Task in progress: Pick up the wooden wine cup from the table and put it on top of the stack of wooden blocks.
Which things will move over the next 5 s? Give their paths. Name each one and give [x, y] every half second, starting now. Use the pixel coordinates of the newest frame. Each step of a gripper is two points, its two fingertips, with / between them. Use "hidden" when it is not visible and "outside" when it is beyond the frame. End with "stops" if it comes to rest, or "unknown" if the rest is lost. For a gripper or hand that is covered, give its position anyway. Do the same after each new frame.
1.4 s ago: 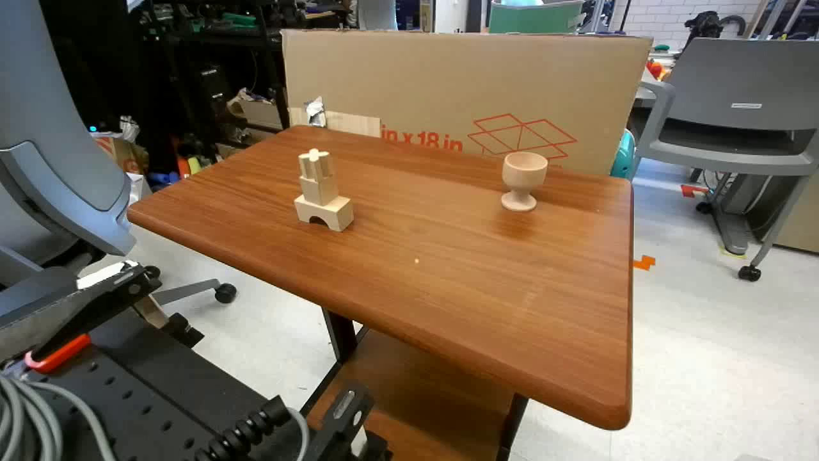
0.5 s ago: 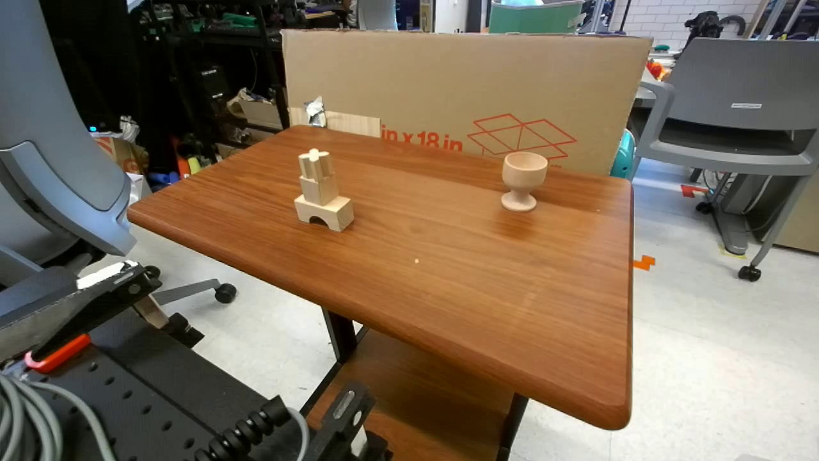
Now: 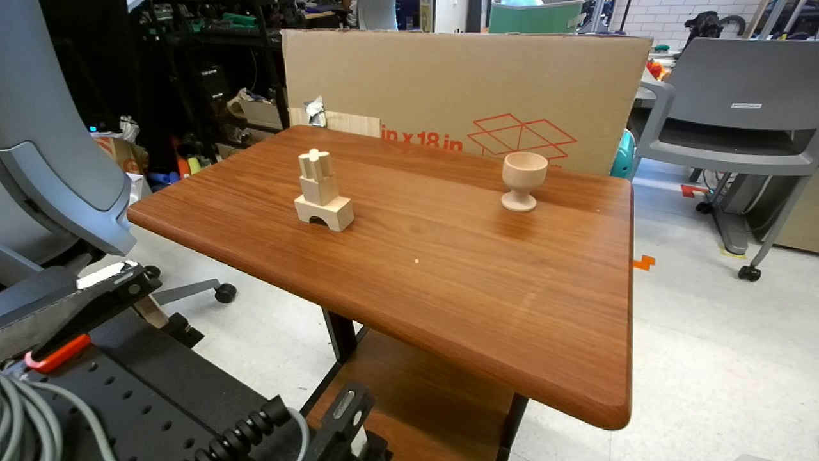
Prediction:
gripper: outside outside outside outside outside [448, 12]/outside [495, 91]/[444, 68] [550, 158]/[485, 137] [590, 159]/[508, 150] [560, 152]/[489, 145] [559, 160]/[490, 152]

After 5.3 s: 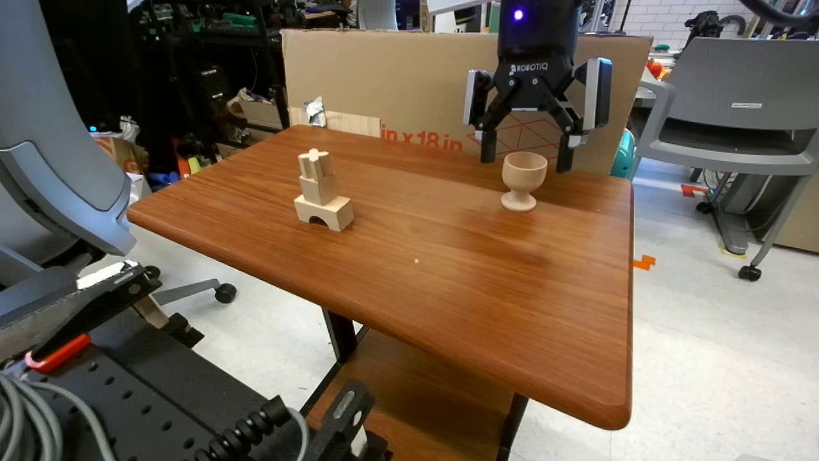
wooden wine cup: [522, 179] [525, 168] [520, 154] [467, 120] [401, 105] [360, 97] [340, 100] [324, 105] [314, 111] [311, 119] [310, 123]
gripper: [560, 173]/[491, 165] [541, 185]/[501, 180] [545, 159]/[503, 155] [494, 123]/[453, 121] [414, 108]/[377, 106] [378, 102]/[341, 100] [341, 104]/[304, 102] [330, 110]/[294, 107] [326, 114]/[292, 111] [318, 124]/[287, 120] [318, 123]/[279, 118]

